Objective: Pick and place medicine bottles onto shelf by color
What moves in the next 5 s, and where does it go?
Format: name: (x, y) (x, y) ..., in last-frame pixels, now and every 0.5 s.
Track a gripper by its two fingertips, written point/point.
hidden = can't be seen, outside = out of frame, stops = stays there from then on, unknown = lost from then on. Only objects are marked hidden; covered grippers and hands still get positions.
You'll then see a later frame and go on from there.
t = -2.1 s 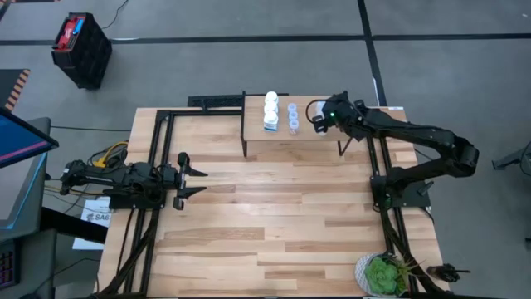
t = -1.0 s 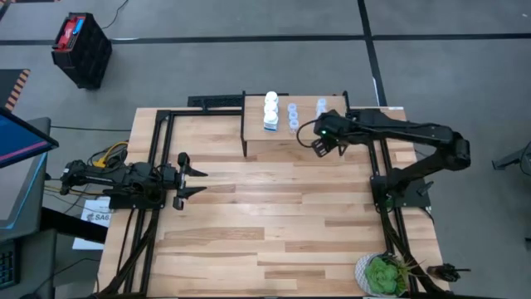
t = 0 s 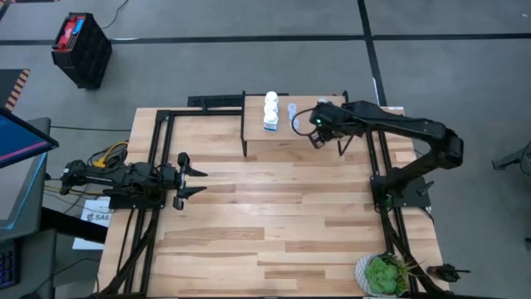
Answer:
robot's right gripper: (324, 131)/(329, 127) (332, 143)/(337, 138) (324, 184)/(325, 177) (323, 181)/(324, 174) (327, 177)/(327, 170) (331, 176)/(331, 170) (330, 175)/(331, 169) (331, 190)/(330, 184) (328, 184)/(327, 178) stops

